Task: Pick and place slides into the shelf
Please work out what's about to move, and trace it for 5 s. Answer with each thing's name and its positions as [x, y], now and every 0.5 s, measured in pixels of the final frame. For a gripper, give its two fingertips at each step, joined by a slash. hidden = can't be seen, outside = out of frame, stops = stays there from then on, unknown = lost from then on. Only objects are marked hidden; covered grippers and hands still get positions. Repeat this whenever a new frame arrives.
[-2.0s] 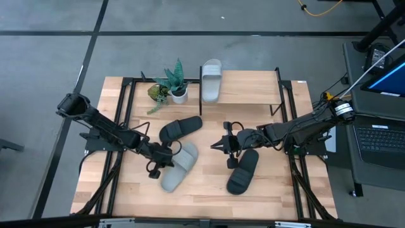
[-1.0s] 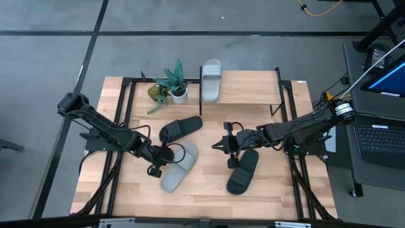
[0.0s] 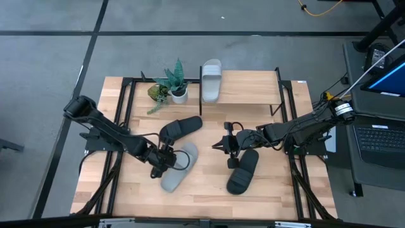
white slide sandal: [180, 167] [180, 166] [184, 155] [190, 143] [195, 131] [199, 119] [202, 106] [203, 105] [203, 104] stops
robot's left gripper: [175, 155]/[173, 160] [177, 156]/[177, 158] [182, 147]/[182, 148] [187, 135]/[187, 135] [187, 118]/[187, 118] [191, 104]/[191, 104] [194, 98]/[194, 98] stops
robot's right gripper: [212, 148]/[212, 147] [213, 148]/[213, 147] [213, 148]/[213, 147] [212, 148]/[212, 147] [210, 148]/[209, 147] [209, 155]/[209, 153] [210, 151]/[209, 145] [198, 143]/[197, 136] [194, 136]/[193, 130] [195, 134]/[194, 128] [198, 130]/[198, 128]

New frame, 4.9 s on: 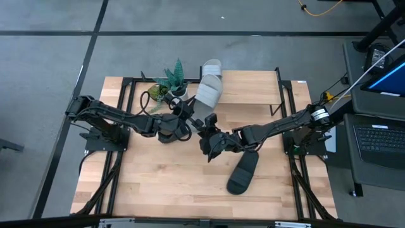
white slide sandal: [205, 103] [207, 103] [216, 102] [227, 101] [234, 99] [237, 93] [236, 88] [234, 85] [233, 83] stops
robot's left gripper: [196, 97]/[196, 97] [197, 99]/[197, 99] [196, 98]/[198, 100] [194, 98]/[197, 103] [190, 104]/[193, 107] [191, 113]/[191, 113] [188, 111]/[188, 111] stops
robot's right gripper: [198, 131]/[198, 127] [200, 129]/[200, 129] [204, 126]/[204, 125] [215, 124]/[215, 123] [228, 125]/[228, 124] [233, 115]/[232, 115] [232, 110]/[232, 110] [230, 106]/[230, 106] [230, 103]/[230, 103] stops

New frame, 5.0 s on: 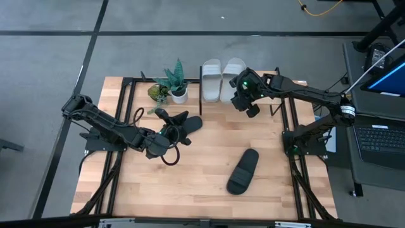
robot's right gripper: [232, 101]/[232, 100] [230, 103]/[230, 103] [231, 104]/[229, 100] [231, 104]/[229, 100] [230, 103]/[229, 99] [231, 106]/[228, 98] [227, 106]/[225, 98] [225, 106]/[225, 97] [224, 107]/[225, 99] [224, 104]/[224, 101] [227, 102]/[227, 101]

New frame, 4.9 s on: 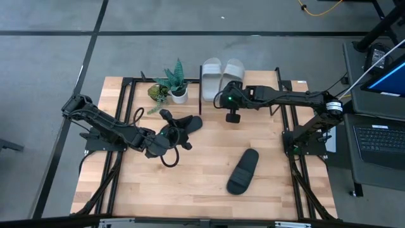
robot's right gripper: [226, 102]/[226, 101] [230, 98]/[230, 97] [232, 94]/[232, 93] [229, 96]/[229, 96] [229, 98]/[229, 97] [229, 95]/[229, 94] [230, 95]/[230, 94] [229, 98]/[229, 97] [228, 101]/[228, 101] stops

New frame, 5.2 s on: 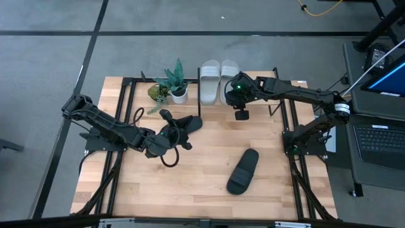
robot's left gripper: [192, 116]/[192, 116] [192, 116]/[192, 116] [196, 115]/[196, 115] [186, 111]/[186, 111] [179, 120]/[179, 120] [165, 129]/[165, 129] [161, 138]/[161, 138] [160, 140]/[160, 140] [159, 136]/[157, 141] stops
robot's right gripper: [228, 104]/[228, 100] [228, 100]/[227, 94] [234, 95]/[234, 95] [242, 112]/[242, 112] [231, 138]/[231, 137] [231, 142]/[231, 142] stops

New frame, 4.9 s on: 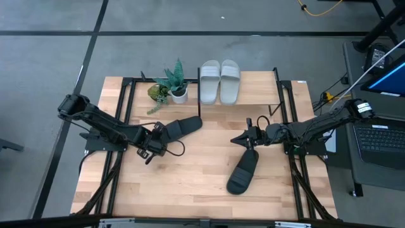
black slide sandal: [181, 129] [185, 129] [188, 130] [190, 131] [189, 131] [190, 130] [201, 125] [212, 121] [229, 108] [248, 98] [259, 91]
robot's left gripper: [160, 137]/[157, 141] [162, 136]/[159, 140] [172, 140]/[170, 144] [177, 144]/[174, 148] [177, 145]/[174, 148] [176, 149]/[176, 150] [184, 155]/[184, 156] [199, 146]/[199, 146] [217, 128]/[217, 128] [238, 120]/[237, 121] [252, 114]/[252, 115]
robot's right gripper: [231, 142]/[231, 141] [231, 142]/[231, 141] [231, 142]/[231, 141] [231, 142]/[231, 141] [231, 142]/[231, 141] [231, 142]/[231, 141] [232, 141]/[232, 141] [246, 131]/[246, 131] [260, 124]/[260, 124] stops

